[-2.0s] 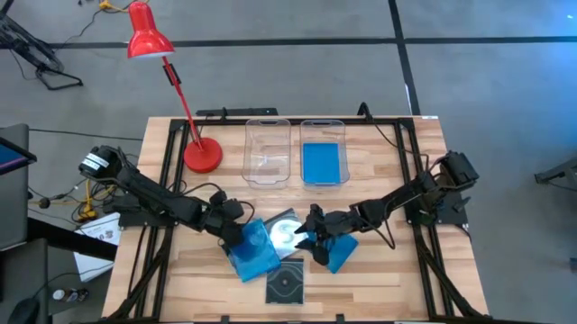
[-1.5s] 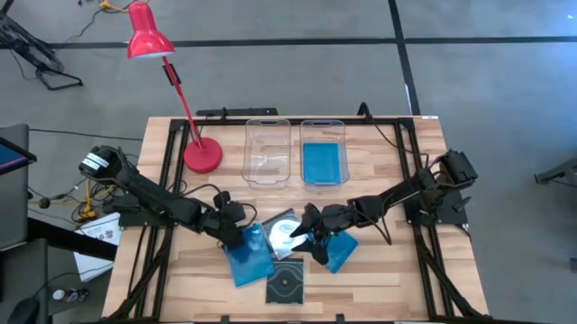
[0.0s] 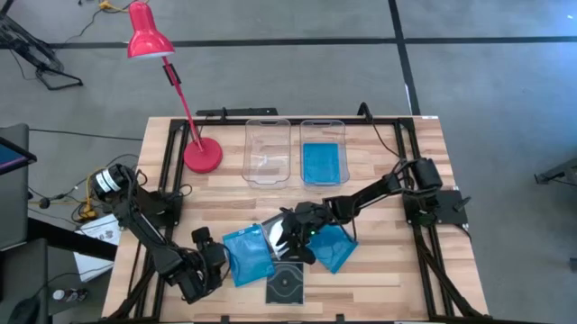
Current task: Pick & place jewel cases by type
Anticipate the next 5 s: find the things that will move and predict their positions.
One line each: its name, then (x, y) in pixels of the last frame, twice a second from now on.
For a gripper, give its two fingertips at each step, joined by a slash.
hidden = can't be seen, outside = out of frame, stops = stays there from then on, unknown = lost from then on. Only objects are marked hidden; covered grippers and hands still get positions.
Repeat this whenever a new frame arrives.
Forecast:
blue plastic case: (248, 255) (250, 255) (261, 253) (266, 254) (271, 255) (276, 256) (279, 257) (278, 255) (275, 253) (272, 251) (269, 247)
blue plastic case: (331, 246) (331, 246) (331, 246) (337, 245) (342, 245) (347, 245) stops
clear and black jewel case: (285, 235) (286, 235) (292, 233) (298, 232) (304, 231) (309, 229) stops
clear and black jewel case: hidden hidden (255, 248) (258, 248) (261, 249) (264, 249) (268, 249) (268, 247) (268, 245) stops
clear and black jewel case: (285, 281) (285, 281) (285, 281) (288, 283) (291, 285) (293, 288) stops
robot's left gripper: (222, 248)/(226, 261) (226, 246)/(230, 260) (235, 246)/(239, 259) (246, 249)/(249, 262) (246, 251)/(248, 264) (252, 250)/(254, 263) (256, 249)/(257, 263) (256, 247)/(258, 261) (256, 242)/(259, 256) (257, 241)/(260, 254) (258, 237)/(261, 250)
robot's right gripper: (280, 257)/(276, 247) (282, 255)/(278, 245) (283, 249)/(282, 240) (285, 249)/(286, 240) (293, 250)/(294, 241) (293, 248)/(295, 239) (292, 249)/(294, 240) (291, 250)/(292, 240) (288, 245)/(288, 235) (283, 245)/(283, 234) (278, 243)/(277, 233)

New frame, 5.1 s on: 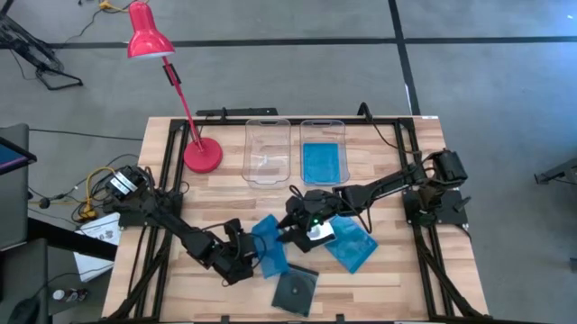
blue plastic case: (269, 246) (272, 242) (277, 240) (279, 240) (279, 238) (280, 232) (282, 222) (303, 180) (325, 138) (324, 140) (323, 145)
robot's left gripper: (258, 236)/(262, 249) (260, 232)/(265, 244) (260, 232)/(264, 245) (259, 233)/(264, 246) (259, 234)/(263, 247) (252, 229)/(257, 242) (248, 225)/(254, 238) stops
robot's right gripper: (277, 242)/(277, 231) (277, 240)/(278, 231) (277, 244)/(278, 235) (279, 242)/(280, 237) (281, 241)/(281, 237) (284, 232)/(284, 230) (285, 221)/(285, 221) (309, 180)/(310, 179) (329, 142)/(329, 142) (325, 143)/(326, 143) (321, 146)/(321, 146)

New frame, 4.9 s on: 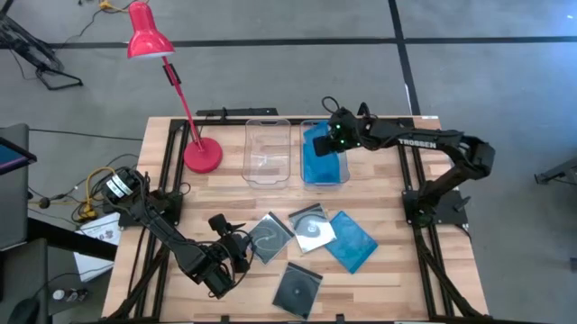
blue plastic case: (323, 144) (324, 148) (323, 153) (323, 155) (321, 161) stops
robot's left gripper: (246, 224)/(252, 237) (245, 226)/(252, 238) (245, 226)/(252, 238) (245, 226)/(252, 238) (246, 227)/(253, 239) (245, 229)/(251, 242) (257, 242)/(258, 256) (266, 261)/(264, 276) (272, 261)/(270, 276) (279, 249)/(278, 264) (292, 216)/(295, 229)
robot's right gripper: (321, 147)/(322, 146) (323, 150)/(325, 149) (322, 155)/(328, 154) (325, 160)/(333, 158) (327, 171)/(334, 168) (325, 166)/(330, 161) (322, 217)/(322, 207) (323, 265)/(322, 258) (326, 289)/(325, 282) (324, 284)/(324, 277) (325, 260)/(327, 254)

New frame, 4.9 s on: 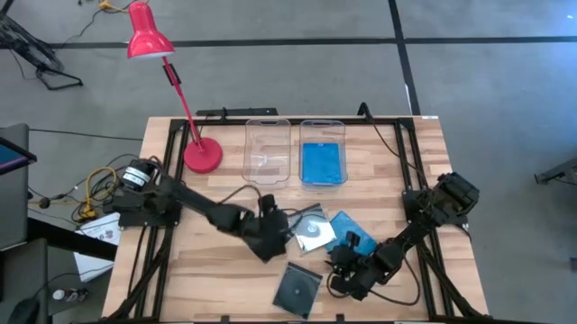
blue plastic case: (349, 243) (349, 243) (349, 243) (349, 243) (350, 243) (350, 242) (353, 241) (356, 239) (358, 237) (359, 235) (359, 230)
robot's left gripper: (289, 217)/(292, 230) (295, 207)/(298, 219) (296, 208)/(299, 220) (294, 212)/(297, 224) (294, 221)/(296, 232) (293, 218)/(297, 228) (292, 222)/(296, 232) (294, 225)/(298, 235) (292, 219)/(297, 229) (294, 215)/(299, 225) (300, 220)/(304, 230)
robot's right gripper: (325, 261)/(327, 255) (324, 260)/(326, 254) (323, 260)/(325, 254) (323, 260)/(325, 254) (323, 260)/(325, 253) (325, 259)/(327, 253) (324, 255)/(326, 249) (327, 253)/(330, 248) (333, 256)/(336, 250) (346, 236)/(349, 231) (346, 231)/(349, 226)

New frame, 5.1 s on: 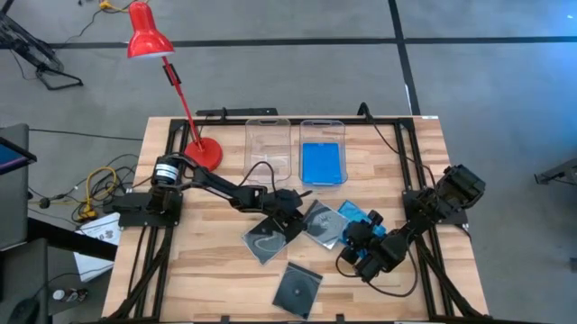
blue plastic case: (359, 229) (357, 232) (361, 237) (361, 237) (358, 238) (356, 238) (358, 239) (360, 239) stops
clear and black jewel case: (324, 225) (326, 227) (329, 229) (328, 228) (325, 230) (323, 232) (324, 233) (326, 235) stops
robot's left gripper: (301, 221)/(305, 230) (303, 225)/(306, 234) (302, 226)/(305, 235) (302, 226)/(305, 235) (301, 227)/(306, 235) (301, 229)/(309, 233) (307, 229)/(315, 231) (304, 227)/(312, 231) (303, 227)/(312, 231) (304, 227)/(312, 231) (307, 232)/(315, 235)

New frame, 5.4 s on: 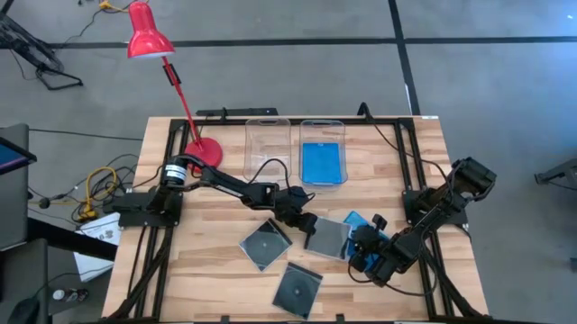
robot's left gripper: (307, 232)/(315, 235) (312, 232)/(319, 235) (315, 235)/(321, 238) (317, 236)/(320, 238) stops

